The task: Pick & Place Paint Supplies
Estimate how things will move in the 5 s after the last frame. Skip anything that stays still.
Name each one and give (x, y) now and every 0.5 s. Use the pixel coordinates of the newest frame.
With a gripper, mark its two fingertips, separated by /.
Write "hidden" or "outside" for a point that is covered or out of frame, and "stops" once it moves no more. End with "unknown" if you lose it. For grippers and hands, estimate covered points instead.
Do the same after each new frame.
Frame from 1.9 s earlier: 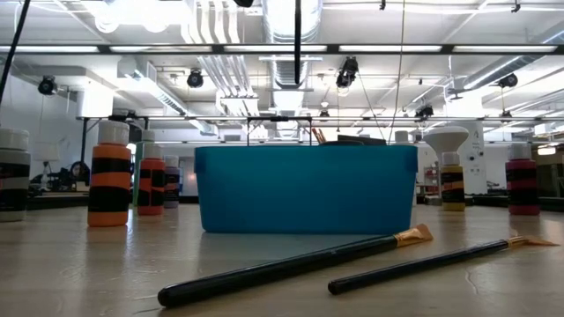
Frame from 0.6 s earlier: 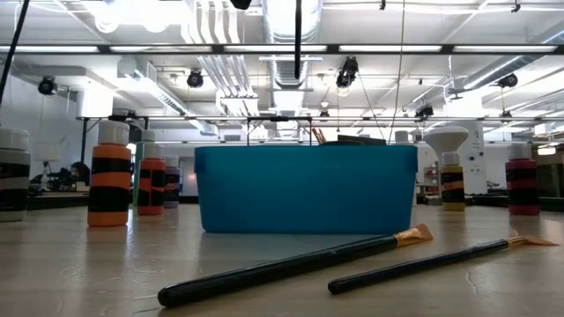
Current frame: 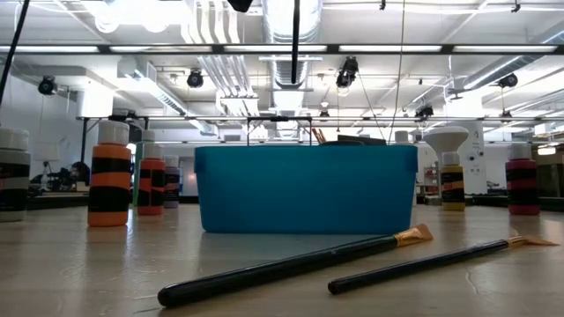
slim black paintbrush with flat bristles: (296, 20) (296, 20) (298, 20) (298, 20) (309, 22) (354, 40) (345, 81) (340, 118) (342, 150) (346, 161) (346, 164)
robot's left gripper: outside outside outside outside outside (273, 8)/outside (244, 6)/outside outside outside outside outside
robot's right gripper: outside outside outside outside outside outside (339, 28)/(339, 28) (329, 72)/(329, 72) (331, 108)/(331, 108) (336, 118)/(336, 118) (338, 121)/(338, 122)

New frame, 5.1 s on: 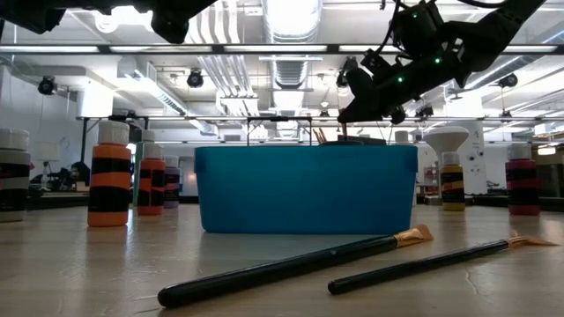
thin black fan paintbrush: (444, 261) (444, 261) (444, 261) (444, 261) (444, 261) (444, 261) (444, 261) (444, 261) (442, 255) (436, 234) (430, 212)
thick black paintbrush with gold ferrule: (298, 264) (298, 264) (298, 264) (298, 264) (298, 264) (298, 264) (298, 264) (298, 264) (298, 261) (300, 248) (302, 235)
robot's left gripper: outside outside outside (230, 7)/outside (230, 10)/outside (229, 14)/outside (229, 18)/outside stops
robot's right gripper: (338, 122)/(339, 122) (342, 130)/(345, 131) (335, 113)/(343, 116) (342, 44)/(344, 49) (408, 23)/(407, 25) outside/(549, 106) outside/(510, 170) (549, 224)/(492, 217) (551, 250)/(499, 242) (546, 247)/(537, 246) (547, 207)/(547, 207)

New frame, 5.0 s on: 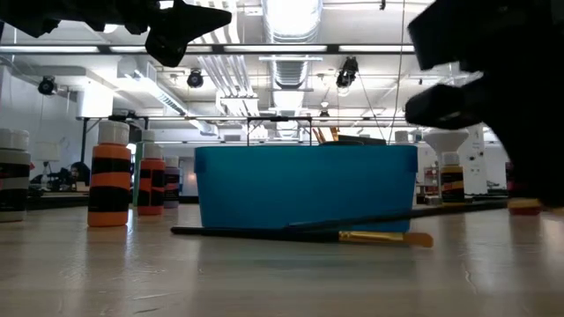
thin black fan paintbrush: (430, 212) (390, 99) (356, 55) (348, 42) hidden hidden hidden hidden hidden hidden (310, 4)
robot's left gripper: (229, 19)/outside outside (227, 2)/outside outside outside outside outside outside outside outside outside
robot's right gripper: (547, 207)/(547, 207) (500, 106)/(500, 106) (422, 56)/(422, 56) (401, 58)/(401, 58) outside outside outside outside outside outside outside

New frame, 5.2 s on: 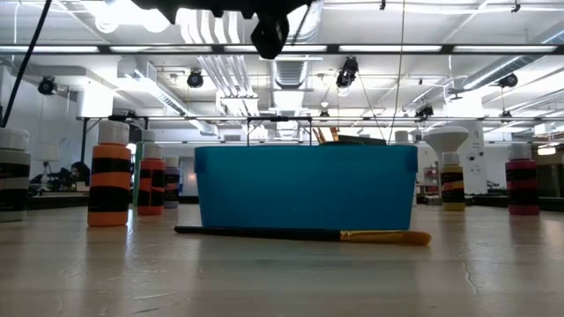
thin black fan paintbrush: (310, 4) (315, 7) (319, 2) (320, 2) (320, 2) (320, 2) (325, 2) (346, 8) (350, 40) (354, 71) (333, 104)
robot's left gripper: outside outside outside outside outside outside outside (289, 12)/outside (256, 31)/(264, 16) (245, 18)/outside (245, 20)/outside
robot's right gripper: outside outside outside outside outside outside outside outside (341, 28)/(342, 28) (350, 58)/(350, 58) (325, 87)/(325, 87)

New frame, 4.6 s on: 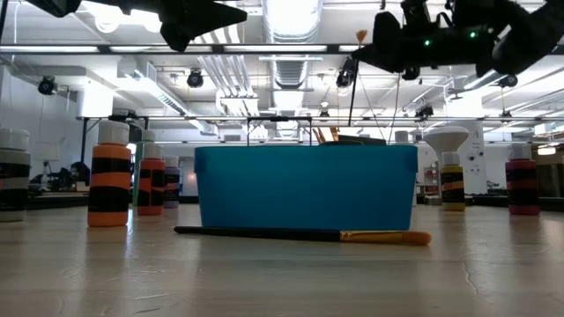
thin black fan paintbrush: (355, 77) (328, 110) (336, 135) (336, 158) (338, 173) stops
robot's left gripper: (245, 18)/outside (245, 20)/outside (245, 20)/outside (245, 20)/outside (244, 21)/outside (244, 34)/(243, 16) stops
robot's right gripper: (351, 57)/(351, 57) (323, 90)/(323, 90) (329, 115)/(329, 115) (329, 137)/(329, 137) (326, 134)/(332, 135) (333, 57)/(338, 60) (383, 43)/(382, 45) (420, 20)/(418, 21) (503, 149)/(474, 152) (415, 221)/(408, 214) (407, 250)/(404, 243)

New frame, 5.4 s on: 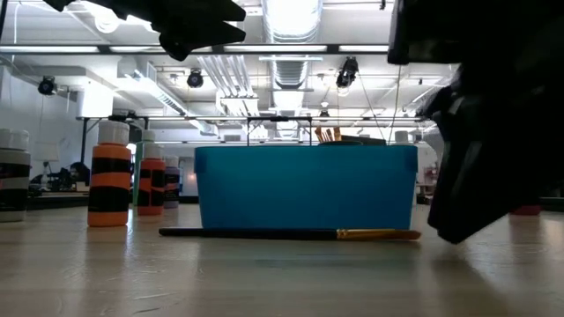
thick black paintbrush with gold ferrule: (291, 233) (291, 233) (310, 217) (329, 76) hidden hidden hidden hidden hidden hidden (295, 2)
robot's left gripper: (243, 37)/(243, 18) (243, 37)/(243, 18) (243, 37)/(243, 17) (244, 24)/outside outside outside outside outside outside outside outside
robot's right gripper: (431, 236)/(424, 227) (405, 241)/(400, 227) (402, 252)/(402, 251) (423, 91)/(423, 91) (358, 6)/(358, 6) outside outside outside outside outside outside

